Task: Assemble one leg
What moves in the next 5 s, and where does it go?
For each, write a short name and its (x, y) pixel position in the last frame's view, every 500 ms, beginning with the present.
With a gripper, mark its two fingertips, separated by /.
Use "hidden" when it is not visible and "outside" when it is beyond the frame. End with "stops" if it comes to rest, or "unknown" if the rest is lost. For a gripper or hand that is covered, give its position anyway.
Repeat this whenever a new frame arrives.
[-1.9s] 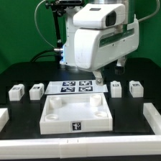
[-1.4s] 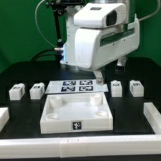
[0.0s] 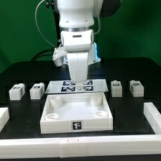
white square tabletop: (76, 113) (76, 113) (76, 112) (83, 114) (90, 116) (118, 121) (119, 122) stops
robot gripper: (80, 92)/(80, 79) (78, 106)/(77, 91) (76, 102)/(76, 97) (82, 103)/(81, 98) (88, 105)/(87, 100) (113, 110)/(111, 105) (114, 111)/(112, 106) (114, 118)/(111, 102) (114, 107)/(110, 92) (113, 96)/(110, 82) (115, 90)/(127, 79)

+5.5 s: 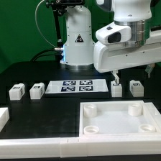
white table leg: (137, 88) (137, 88) (137, 88) (137, 88) (137, 88) (138, 88) (137, 84) (134, 74) (132, 64) (138, 61) (145, 65)
robot gripper: (118, 85)/(149, 78) (131, 90)/(159, 84) (126, 87)/(153, 84) (126, 89)/(151, 86) (130, 91)/(147, 89) (133, 92)/(144, 90) (131, 87)/(143, 85) (127, 74)/(141, 72) (123, 62)/(139, 59) (129, 57)/(146, 54) (134, 59)/(153, 56)

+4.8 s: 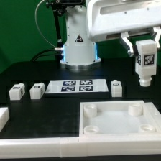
white table leg: (146, 62) (146, 83) (150, 102) (150, 108) (148, 109) (148, 112) (149, 112) (149, 112) (150, 112) stops
robot gripper: (136, 56)/(154, 53) (136, 78)/(155, 75) (139, 96)/(159, 93) (140, 102)/(159, 98) (138, 103)/(158, 99) (137, 105)/(158, 102) (134, 106)/(160, 102) (130, 107)/(160, 102) (130, 108)/(160, 102) (132, 107)/(160, 102) (133, 107)/(160, 102)

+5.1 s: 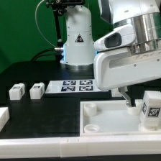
white table leg: (151, 112) (151, 112) (151, 112) (148, 112) (144, 112) (148, 112) (150, 113) (149, 113) (147, 113) (146, 113) (148, 113)
robot gripper: (133, 107)/(160, 102) (134, 104)/(160, 97) (132, 112)/(160, 102) (134, 112)/(158, 107) (134, 110)/(151, 113) (140, 109)/(152, 115) (139, 107)/(159, 117) (137, 107)/(159, 117) (136, 108)/(156, 116) (136, 109)/(154, 115) (142, 109)/(152, 116)

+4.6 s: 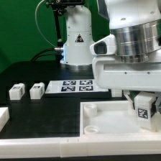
white table leg: (146, 113) (148, 114) (149, 114) (149, 114) (149, 114) (146, 113) (149, 114) (149, 114) (149, 114) (149, 114) (147, 114)
robot gripper: (136, 110)/(153, 115) (142, 108)/(154, 116) (138, 108)/(160, 119) (131, 110)/(160, 114) (133, 110)/(160, 104) (136, 106)/(153, 112) (143, 106)/(151, 114) (139, 104)/(160, 115) (134, 107)/(160, 112) (136, 110)/(160, 108) (136, 108)/(153, 114)

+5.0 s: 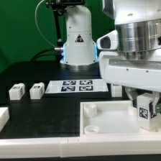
robot gripper: (136, 108)/(153, 114) (146, 105)/(149, 114) (135, 105)/(160, 116) (128, 109)/(160, 110) (130, 109)/(157, 110) (140, 108)/(152, 113) (144, 106)/(150, 118) (133, 106)/(158, 117) (134, 107)/(160, 112) (141, 108)/(157, 112) (144, 108)/(152, 116)

